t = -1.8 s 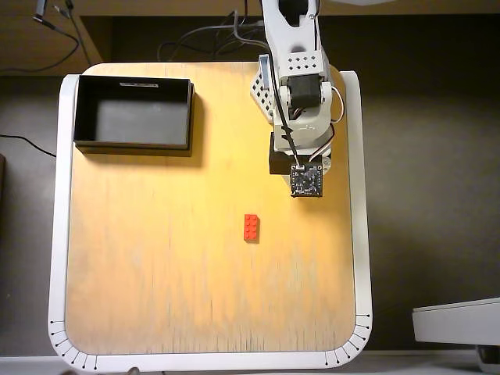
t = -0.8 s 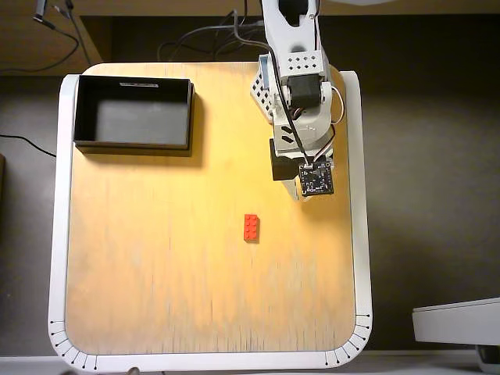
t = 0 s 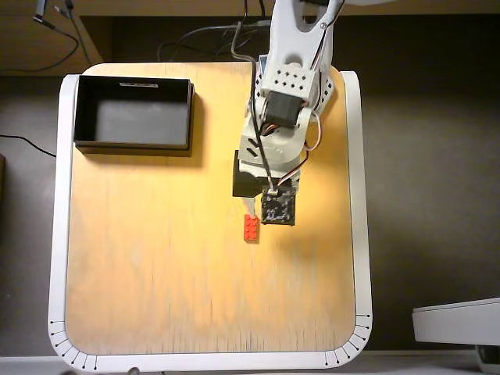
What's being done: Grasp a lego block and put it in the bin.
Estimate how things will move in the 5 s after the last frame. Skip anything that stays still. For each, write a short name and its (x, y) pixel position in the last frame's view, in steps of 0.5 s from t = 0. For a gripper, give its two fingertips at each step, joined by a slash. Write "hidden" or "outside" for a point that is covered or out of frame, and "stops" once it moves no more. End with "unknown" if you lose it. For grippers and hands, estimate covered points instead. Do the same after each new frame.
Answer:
red lego block: (251, 227) hidden hidden hidden hidden hidden (178, 195) (151, 136) (140, 105) (144, 112) (149, 117)
gripper: (251, 303)/(251, 302) (225, 322)/(227, 313) (215, 329)/(218, 318) (210, 333)/(214, 321) (209, 335)/(210, 331) (188, 326)/(189, 323) (116, 247)/(117, 247) (21, 124)/(25, 125) (7, 101)/(13, 103) (4, 104)/(19, 108) (3, 168)/(11, 165)

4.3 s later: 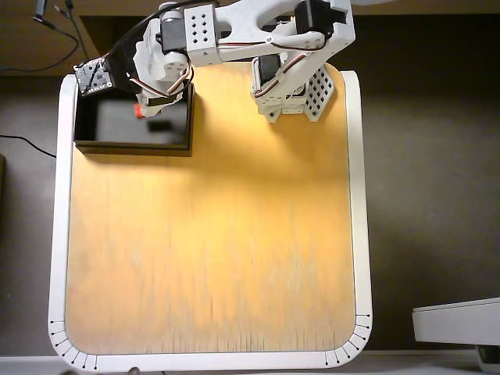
red lego block: (142, 110) (147, 115) (152, 120) (155, 123) stops
gripper: (5, 103)/(14, 105) outside/(14, 132) (95, 233)/(90, 233) (291, 219)/(291, 219) (343, 241)/(343, 242) (335, 256)/(335, 256) stops

